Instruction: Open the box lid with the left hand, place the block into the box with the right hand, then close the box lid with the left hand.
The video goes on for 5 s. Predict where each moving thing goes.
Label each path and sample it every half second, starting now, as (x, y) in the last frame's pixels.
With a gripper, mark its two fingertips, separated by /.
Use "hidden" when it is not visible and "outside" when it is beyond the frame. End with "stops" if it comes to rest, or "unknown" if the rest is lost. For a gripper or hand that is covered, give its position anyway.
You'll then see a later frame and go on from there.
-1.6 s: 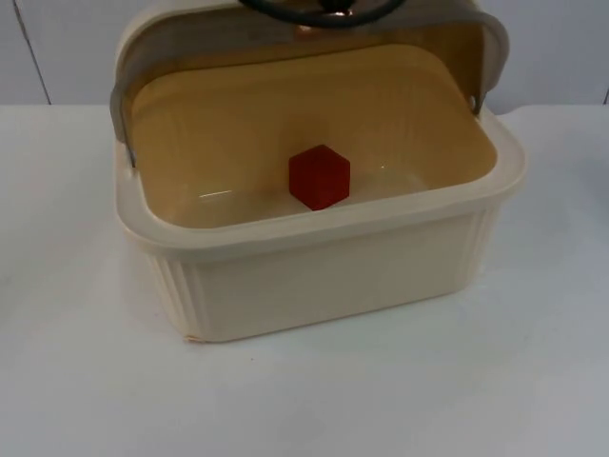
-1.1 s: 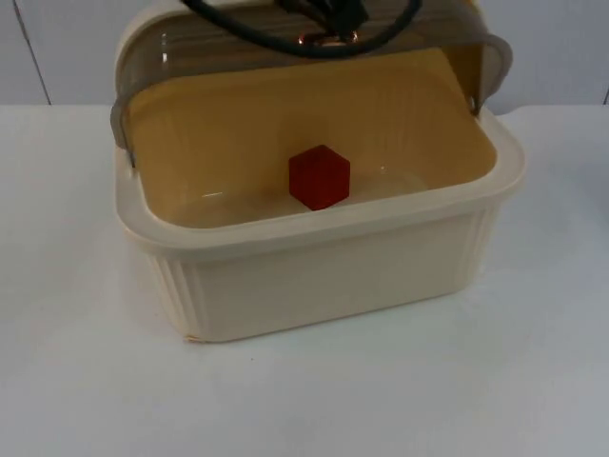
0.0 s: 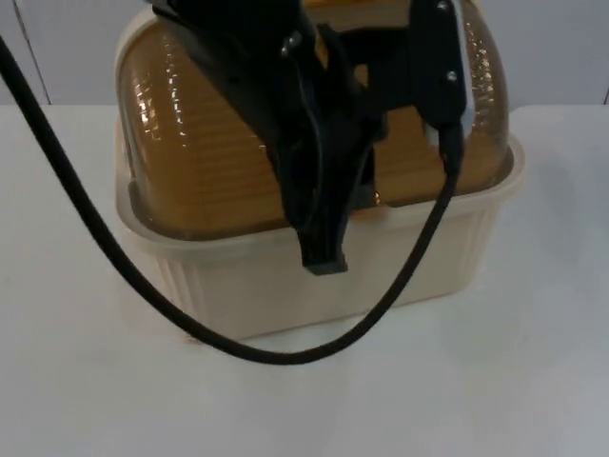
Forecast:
robot's left gripper: (364, 204)/(364, 204) (435, 91)/(435, 91) outside outside outside outside outside outside outside outside outside

